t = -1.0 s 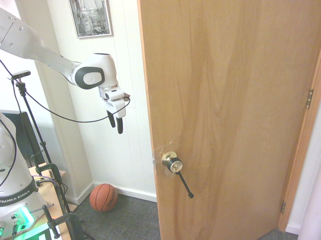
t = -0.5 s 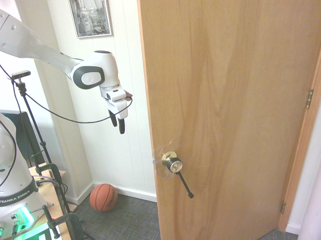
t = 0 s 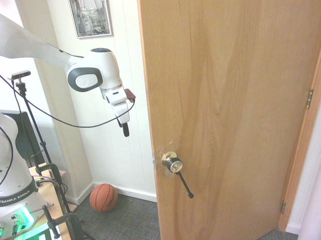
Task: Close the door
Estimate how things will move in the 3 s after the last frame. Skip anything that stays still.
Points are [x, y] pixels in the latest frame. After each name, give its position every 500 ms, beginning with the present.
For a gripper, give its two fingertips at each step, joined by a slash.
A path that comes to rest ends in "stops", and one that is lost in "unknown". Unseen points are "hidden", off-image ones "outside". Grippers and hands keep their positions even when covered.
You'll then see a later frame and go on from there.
wooden door: [227, 121] [227, 121] [227, 121] [227, 120] [227, 115] [227, 109] [227, 106]
gripper: [128, 135]/[123, 127] [135, 150]/[132, 138] [132, 172]/[134, 155] [156, 176]/[158, 155] [175, 162]/[172, 143] [175, 122]/[169, 110] [169, 97]/[163, 90]

